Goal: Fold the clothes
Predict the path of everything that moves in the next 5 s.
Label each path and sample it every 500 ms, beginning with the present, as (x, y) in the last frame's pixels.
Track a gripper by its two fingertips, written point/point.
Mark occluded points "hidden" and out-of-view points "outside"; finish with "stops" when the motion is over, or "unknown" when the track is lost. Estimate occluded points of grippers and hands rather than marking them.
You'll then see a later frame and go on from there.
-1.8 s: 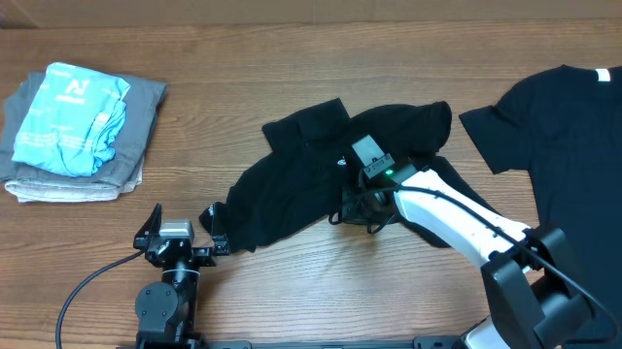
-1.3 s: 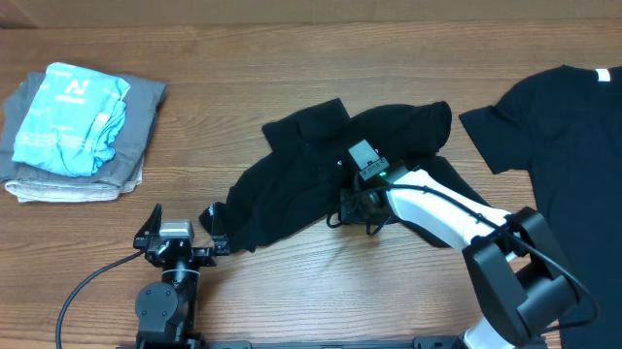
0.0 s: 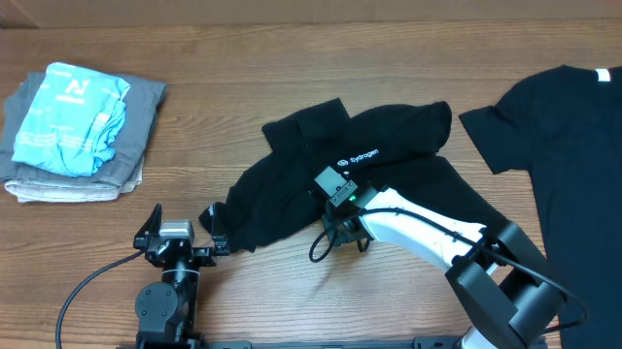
robot's left gripper: (160, 206)/(214, 204) (160, 206)/(214, 204) (160, 206)/(214, 204) (160, 206)/(214, 204) (160, 206)/(214, 204) (160, 206)/(214, 204) (160, 206)/(214, 204) (160, 206)/(214, 204) (160, 206)/(214, 204) (173, 205)/(225, 208) (158, 216)/(216, 214)
robot's right gripper: (340, 234)/(359, 227) (333, 221)/(353, 215) (332, 221)/(352, 214) (334, 221)/(352, 216) (339, 221)/(357, 216) (336, 222)/(359, 216) (339, 223)/(357, 218) (349, 224)/(354, 223) (355, 229)/(356, 229) stops

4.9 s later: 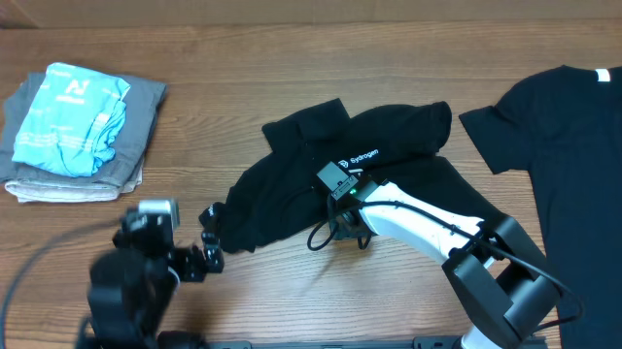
robot's left gripper: (158, 215)/(215, 215) (188, 189)/(213, 189) (205, 213)/(222, 212) (205, 221)/(223, 220) (216, 224)/(230, 224) (211, 229)/(227, 229) (195, 197)/(224, 200) (206, 196)/(231, 202) (215, 203)/(238, 210) (223, 214)/(226, 214) (205, 222)/(223, 219)

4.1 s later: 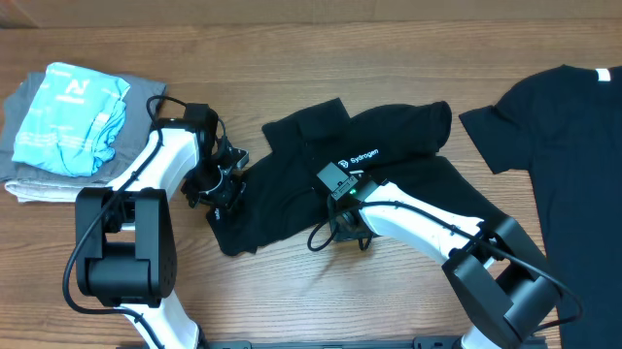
black polo shirt with white logo: (352, 176) (351, 177) (350, 178) (349, 179) (349, 179) (349, 179) (349, 179) (350, 178) (348, 178) (332, 155) (290, 223)
robot's left gripper: (216, 203)/(237, 210) (219, 220)/(221, 220) (201, 223)/(221, 219) (181, 224)/(199, 221) (195, 230)/(218, 227) (188, 238)/(211, 241) (191, 232)/(210, 234) (206, 229)/(206, 229) (210, 185)/(210, 185) (178, 108)/(178, 108) (71, 169)/(71, 168)
robot's right gripper: (358, 231)/(358, 231) (358, 231)/(358, 231) (358, 231)/(358, 231) (357, 231)/(358, 231) (358, 231)/(358, 231) (358, 231)/(358, 231) (358, 231)/(358, 231) (358, 231)/(358, 231) (383, 227)/(384, 227) (500, 216)/(501, 216) (551, 199)/(551, 199)

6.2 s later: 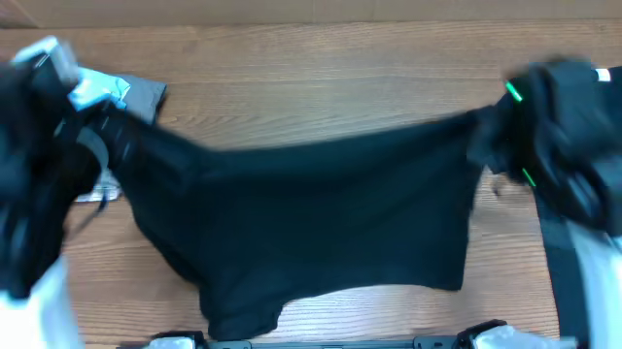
black polo shirt with white logo: (299, 213) (308, 193) (317, 173) stops
robot's left gripper: (128, 108)/(129, 108) (205, 62)/(205, 62) (221, 67)/(257, 54) (222, 48)/(222, 48) (251, 111)/(252, 111) (256, 97)/(257, 97) (253, 81)/(253, 81) (250, 76)/(251, 76) (245, 94)/(245, 94) (248, 91)/(248, 91) (250, 67)/(251, 67)
robot's right gripper: (482, 127)/(482, 127) (445, 79)/(445, 79) (421, 58)/(457, 64) (453, 74)/(453, 74) (442, 80)/(442, 80) (436, 93)/(436, 93) (432, 103)/(432, 103) stops

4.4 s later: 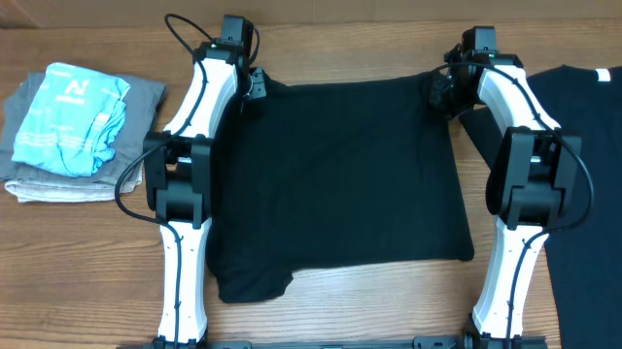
robot's left gripper: (247, 95)/(247, 95) (250, 72)/(250, 72) (257, 59)/(260, 58) (242, 42)/(254, 40) (226, 64)/(240, 63) (236, 137)/(251, 137) (205, 217)/(241, 214) (197, 257)/(229, 246) (214, 304)/(233, 296) (220, 298)/(241, 289) (217, 292)/(241, 280)
robot's right gripper: (428, 106)/(431, 106) (428, 106)/(431, 107) (428, 106)/(431, 107) (428, 106)/(435, 108) (468, 115)/(478, 119) (478, 171)/(491, 178) (440, 203)/(459, 215) (424, 199)/(462, 225) stops

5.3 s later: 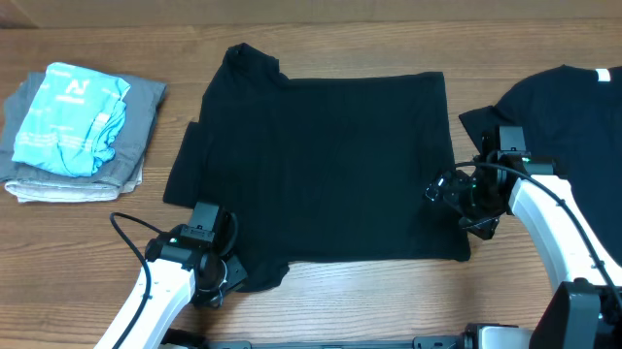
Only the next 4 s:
robot's left gripper: (225, 288)/(233, 283) (227, 288)/(231, 285) (234, 263)/(234, 263) (237, 230)/(237, 230) (231, 216)/(248, 208) (221, 235)/(234, 230) (210, 233)/(232, 224) (221, 239)/(241, 234) (223, 243)/(245, 238)

